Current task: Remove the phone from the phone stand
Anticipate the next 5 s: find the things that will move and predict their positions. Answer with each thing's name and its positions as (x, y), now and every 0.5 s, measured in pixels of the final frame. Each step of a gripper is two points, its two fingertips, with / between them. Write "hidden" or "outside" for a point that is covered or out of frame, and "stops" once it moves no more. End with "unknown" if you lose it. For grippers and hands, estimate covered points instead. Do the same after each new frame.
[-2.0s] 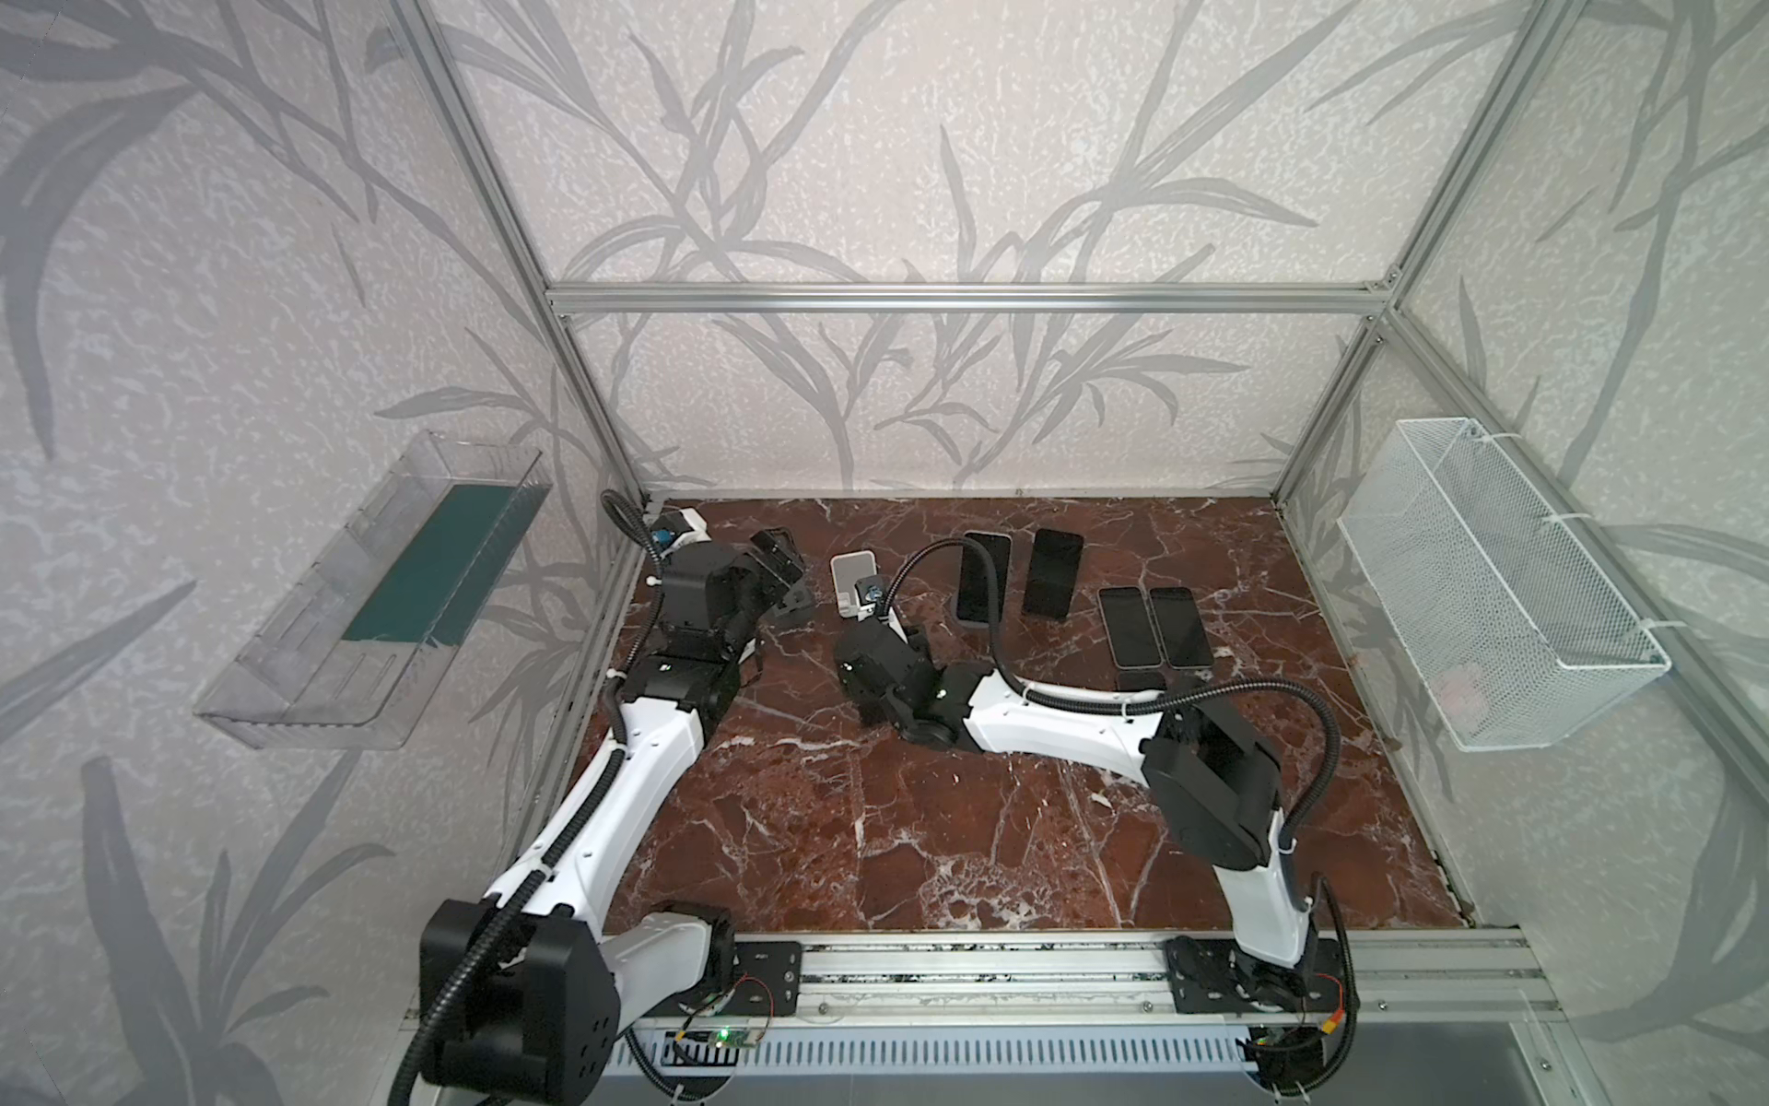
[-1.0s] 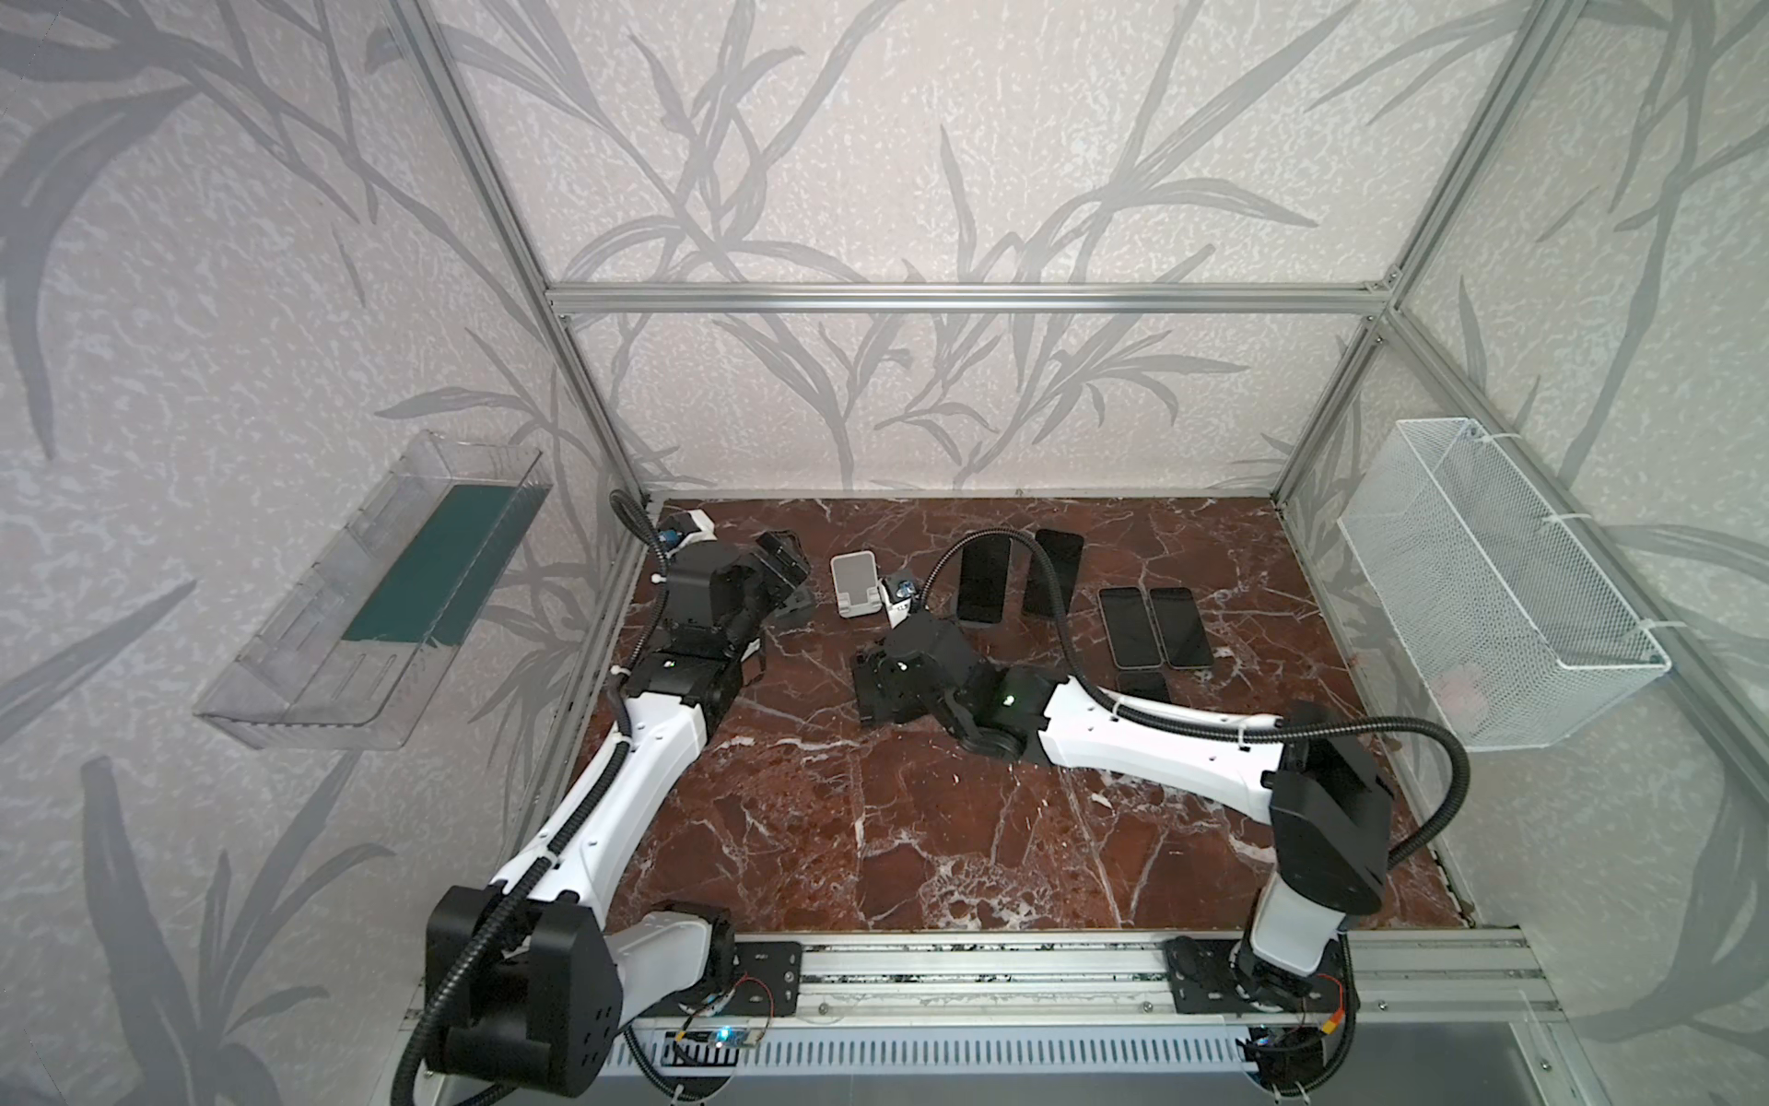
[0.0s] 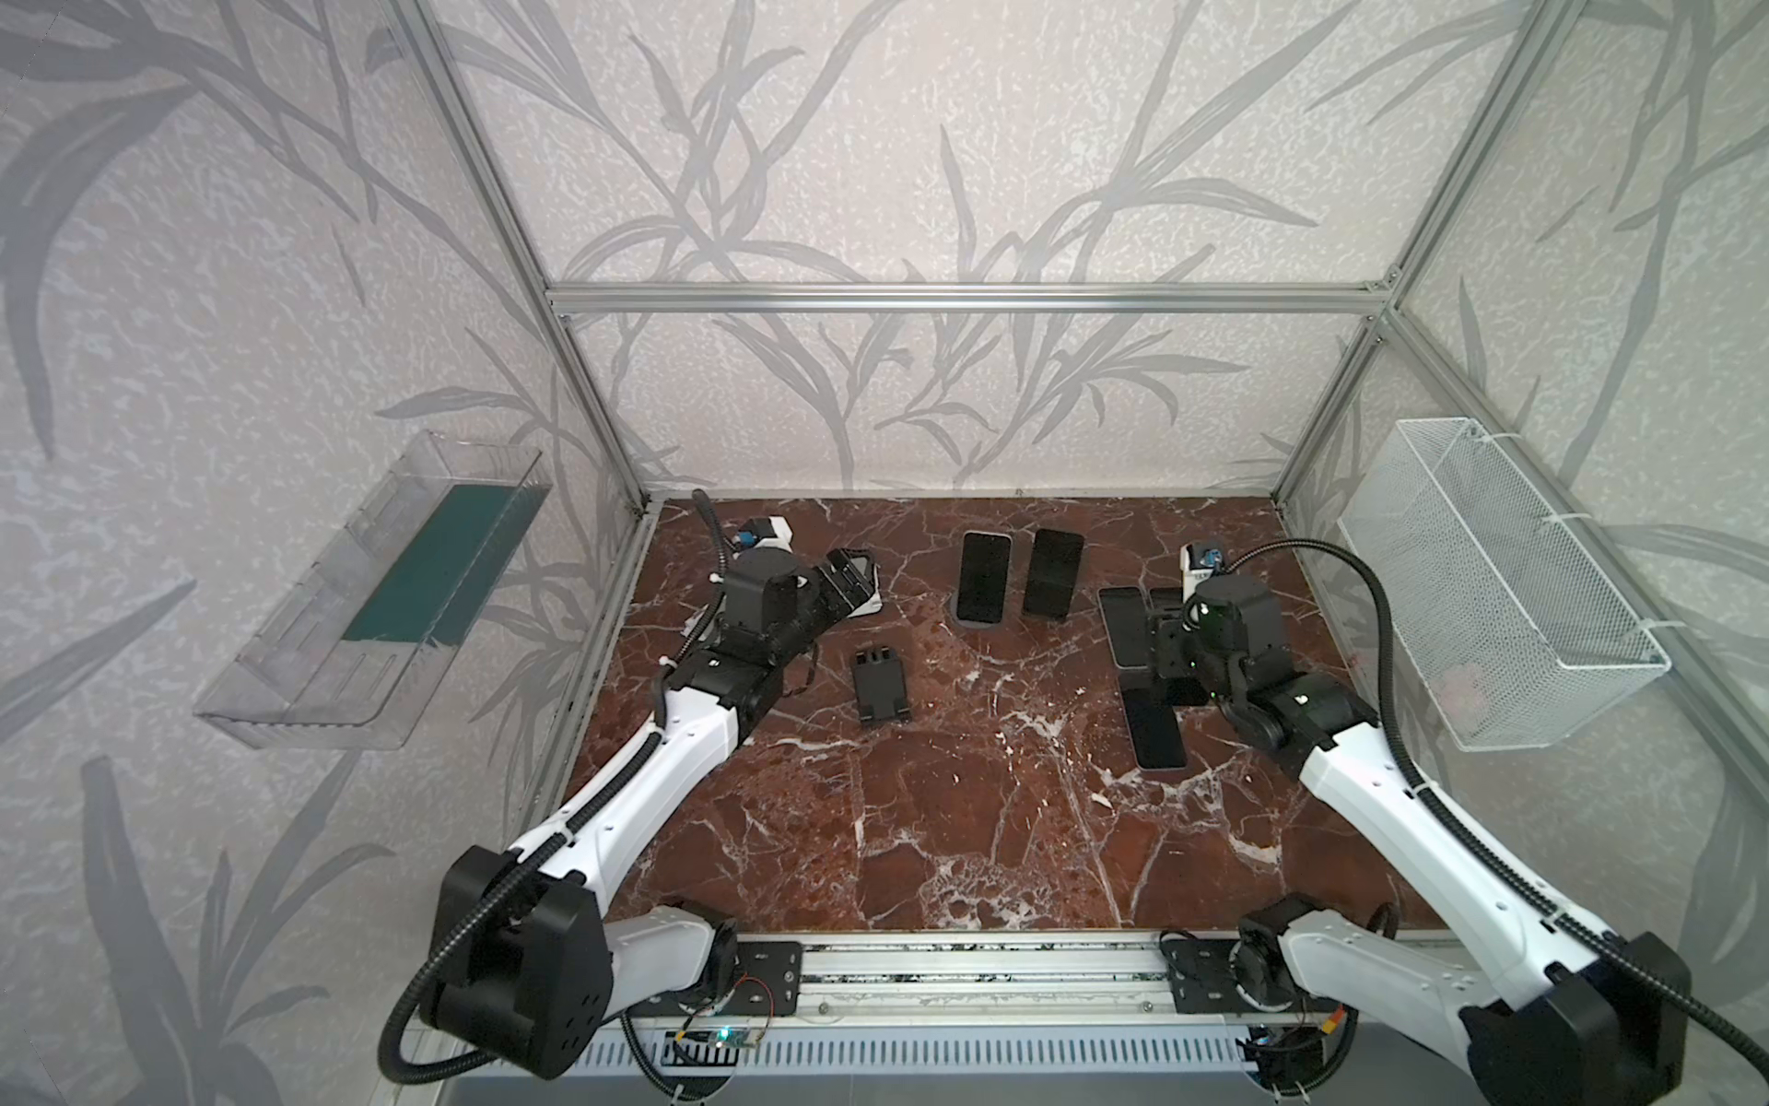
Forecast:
black smartphone: (1180, 664) (1194, 682) (1208, 701) (1217, 714) stops
robot's right gripper: (1149, 617)/(1206, 612) (1180, 644)/(1235, 638) (1174, 660)/(1225, 652) (1179, 670)/(1229, 662) (1178, 689)/(1228, 681) (1179, 687)/(1228, 681) (1176, 688)/(1227, 682) (1174, 683)/(1226, 679) (1154, 628)/(1213, 622) (1041, 597)/(1105, 592) (1004, 570)/(1072, 571)

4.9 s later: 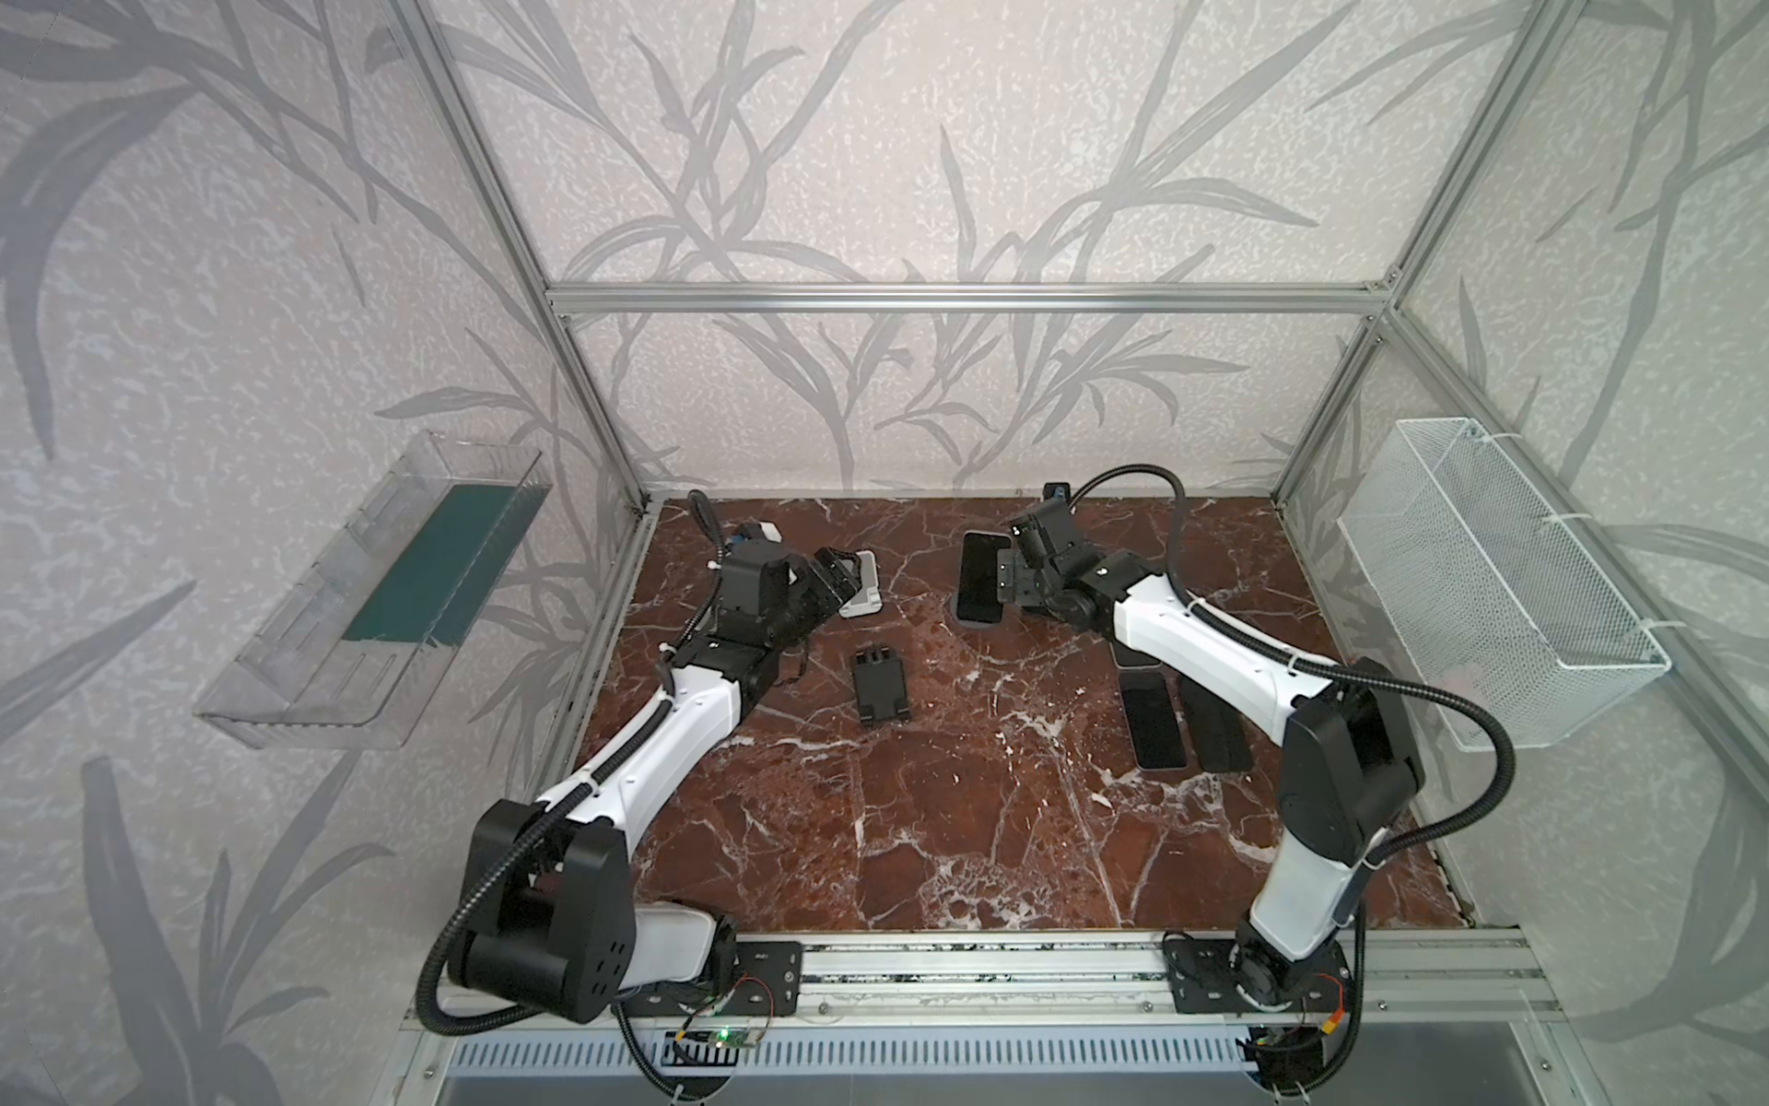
black smartphone with silver edge: (981, 578) (981, 578) (981, 578) (981, 578) (980, 578) (977, 583) (979, 588) (1005, 612) (1043, 656) (1081, 700) (1084, 724)
robot's left gripper: (822, 594)/(859, 559) (829, 596)/(865, 561) (835, 592)/(868, 558) (840, 596)/(873, 563) (842, 595)/(874, 563) (844, 593)/(876, 562) (846, 594)/(878, 562) (853, 596)/(885, 565) (862, 599)/(895, 570) stops
robot's right gripper: (1010, 567)/(1079, 568) (973, 546)/(1040, 548) (958, 535)/(1024, 538) (955, 544)/(1019, 549) (959, 544)/(1007, 548) (951, 546)/(998, 547) (947, 551)/(996, 548) (984, 567)/(1036, 561) (1033, 619)/(1085, 608) (1047, 664)/(1097, 653) (1052, 688)/(1099, 679)

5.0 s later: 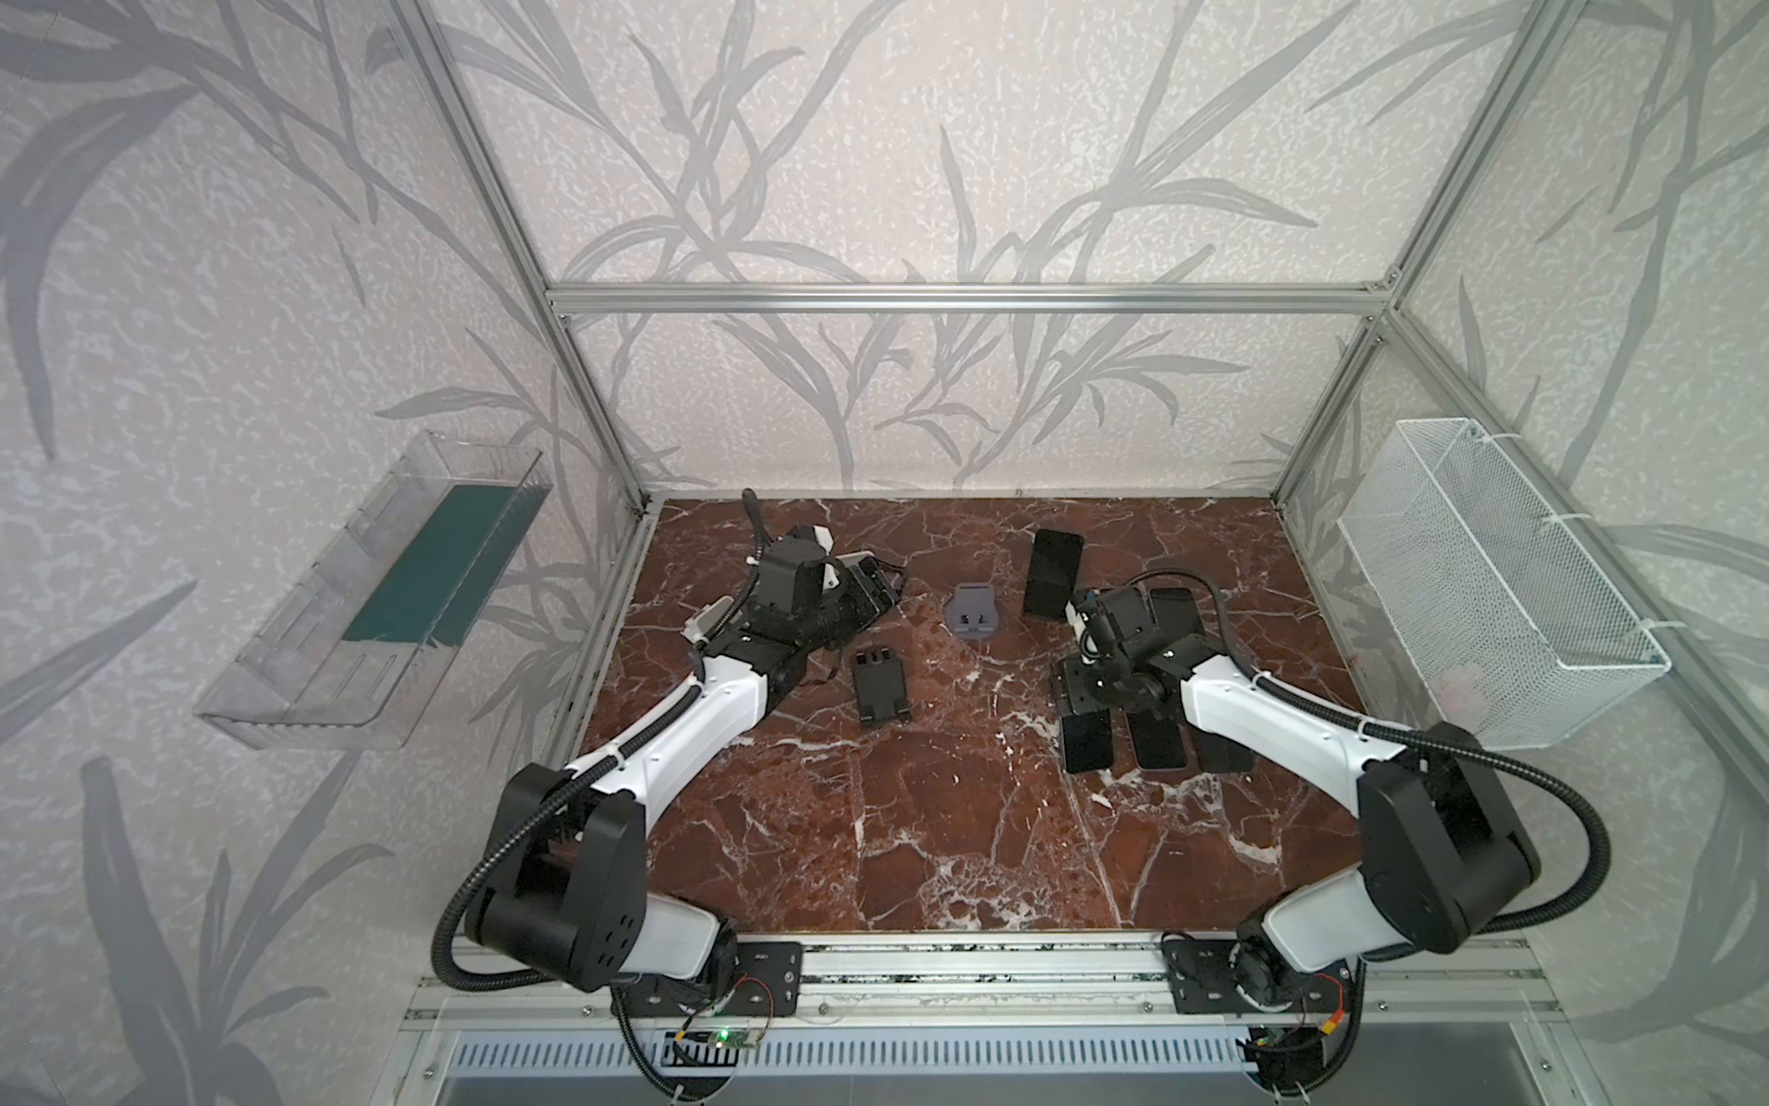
robot's right gripper: (1052, 688)/(1099, 679) (1056, 692)/(1102, 687) (1055, 700)/(1100, 695) (1056, 700)/(1100, 695) (1055, 700)/(1102, 695) (1055, 700)/(1103, 695) (1057, 703)/(1106, 697) (1057, 691)/(1112, 686) (1059, 658)/(1125, 653) (1076, 635)/(1148, 630) (1078, 630)/(1136, 629)

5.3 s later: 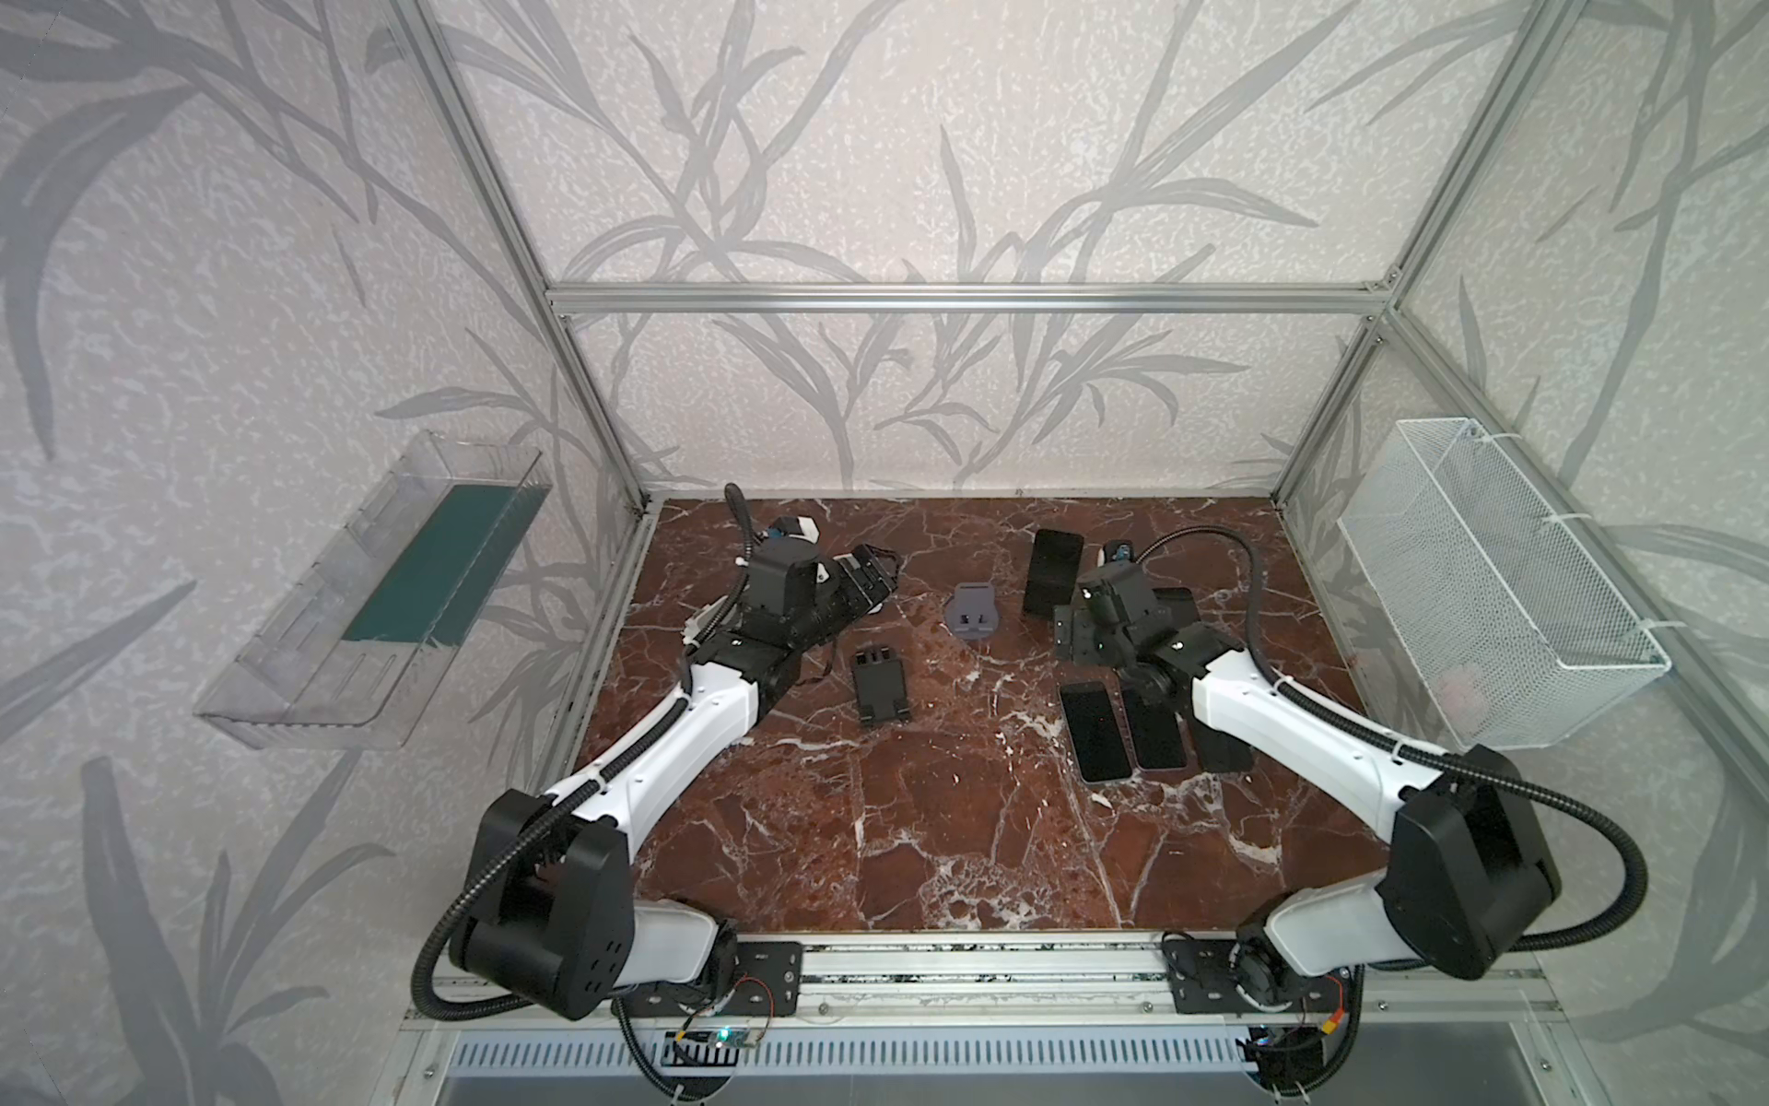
black smartphone: (1053, 572) (1053, 572) (1053, 572) (1053, 572) (1053, 572) (1053, 572) (1052, 572) (1050, 572) (1050, 572) (1070, 611) (1067, 650)
robot's left gripper: (855, 592)/(898, 557) (857, 593)/(900, 558) (852, 590)/(894, 555) (848, 588)/(888, 551) (849, 586)/(887, 549) (851, 588)/(888, 550) (850, 587)/(887, 549) (851, 586)/(888, 548) (854, 586)/(889, 549) (893, 605)/(931, 572) (904, 617)/(942, 584)
robot's right gripper: (1064, 620)/(1134, 623) (1048, 585)/(1117, 597) (1027, 549)/(1092, 562) (1023, 535)/(1087, 549) (1027, 531)/(1089, 546) (1034, 542)/(1090, 555) (1030, 542)/(1075, 550) (1028, 543)/(1073, 548) (1031, 535)/(1078, 540) (1048, 581)/(1098, 584) (1049, 625)/(1100, 626)

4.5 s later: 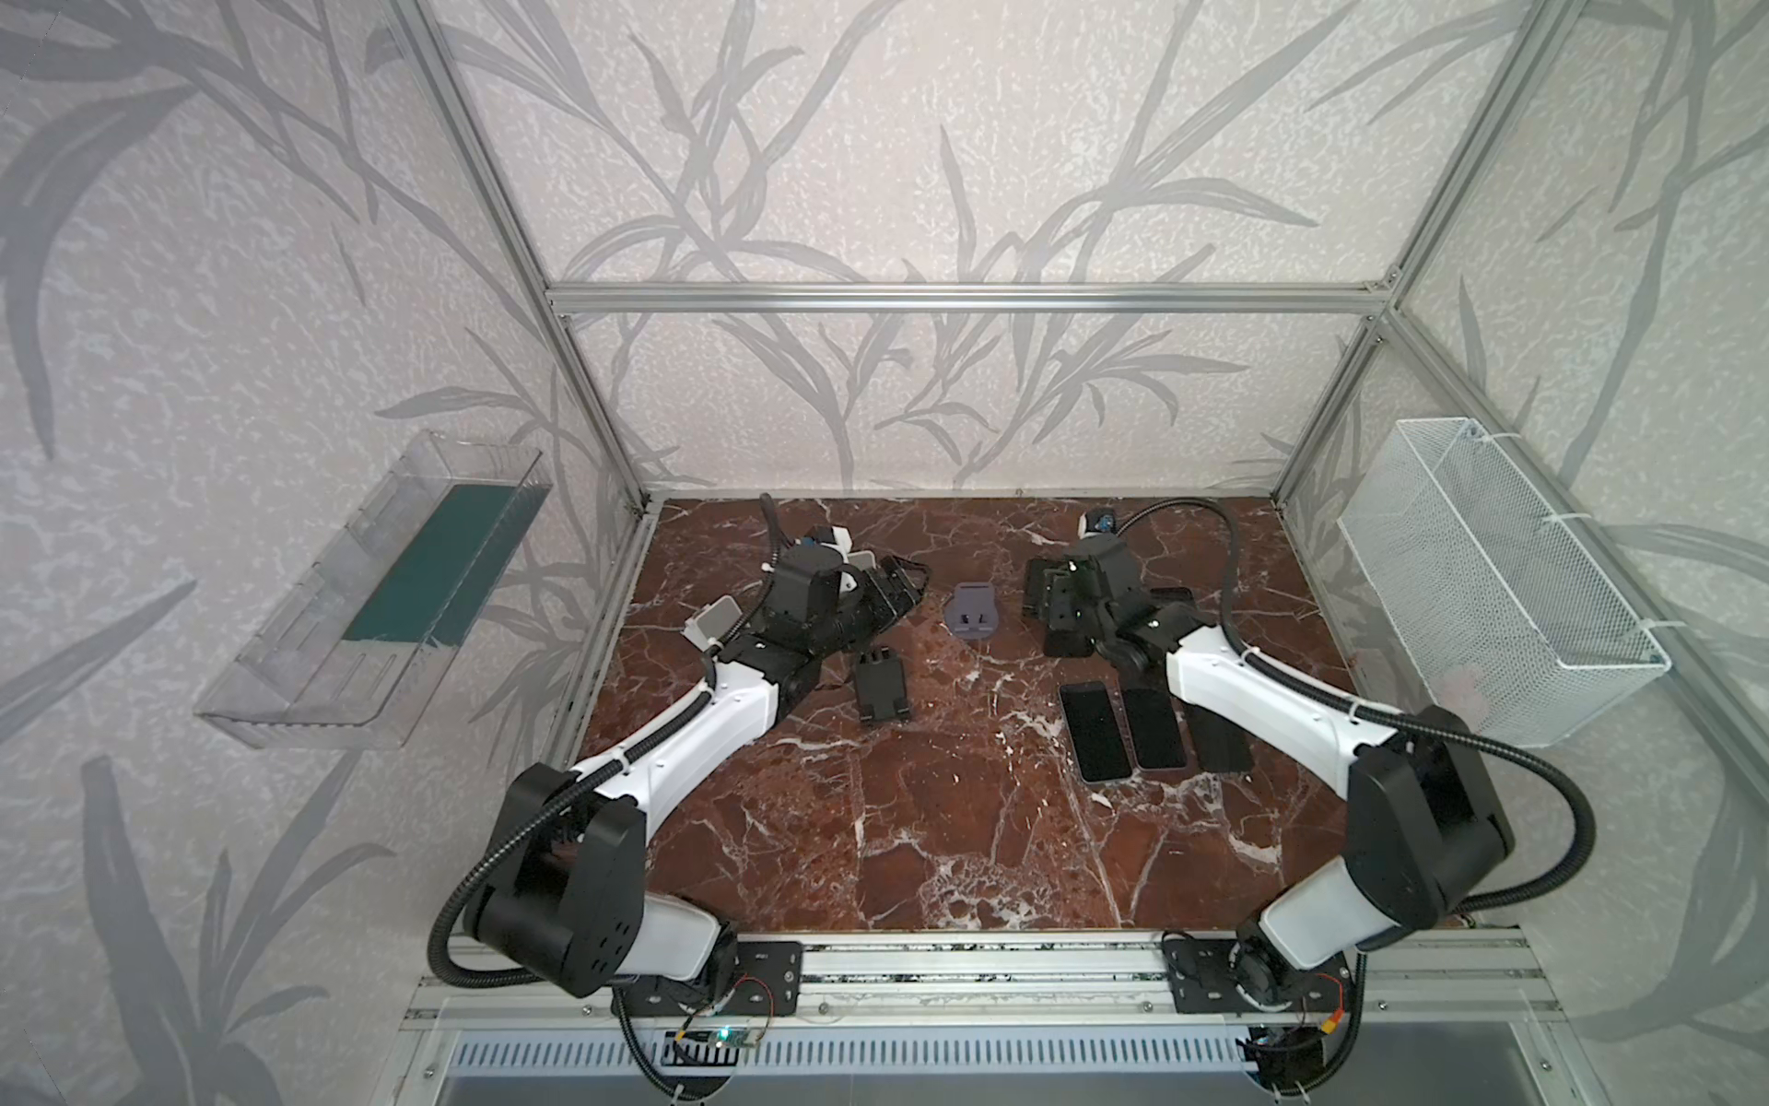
black smartphone: (1070, 611) (1067, 650) (1048, 685) (1034, 721) (1025, 741) stops
robot's left gripper: (893, 605)/(931, 572) (904, 617)/(942, 584) (872, 603)/(909, 567) (845, 588)/(878, 548) stops
robot's right gripper: (1048, 581)/(1098, 584) (1049, 625)/(1100, 626) (1019, 652)/(1071, 647) (999, 697)/(1049, 690) stops

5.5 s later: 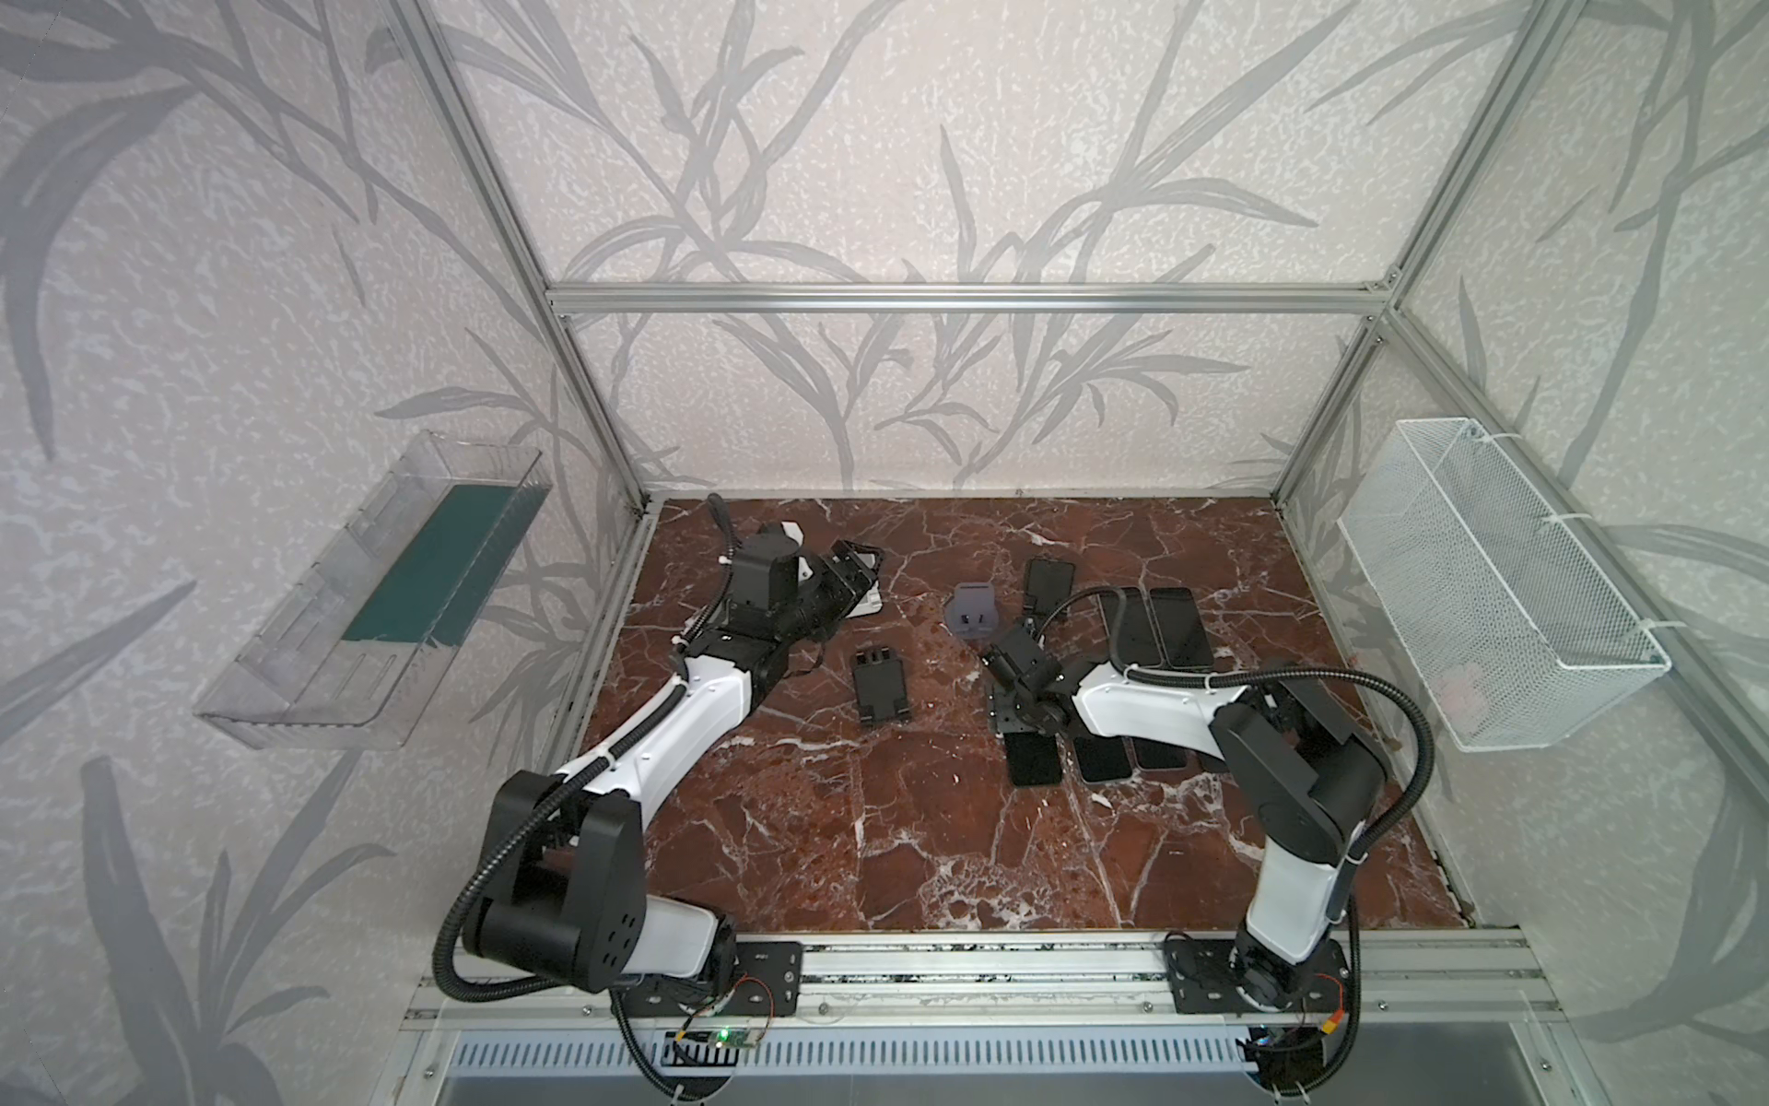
robot's left gripper: (854, 593)/(884, 554) (854, 593)/(884, 554) (855, 593)/(885, 554) (856, 593)/(886, 554) (856, 593)/(886, 555) (855, 593)/(886, 555) (822, 547)/(879, 526) (730, 627)/(808, 622) (682, 673)/(756, 659) (689, 658)/(759, 646) (681, 647)/(748, 632)
robot's right gripper: (997, 709)/(1046, 705) (997, 710)/(1048, 705) (1005, 709)/(1054, 703) (1008, 709)/(1058, 704) (1009, 710)/(1059, 704) (1004, 713)/(1057, 704) (1023, 643)/(1091, 631) (1058, 677)/(1126, 657) (1061, 646)/(1128, 630) (1064, 649)/(1132, 630) (1075, 643)/(1147, 619)

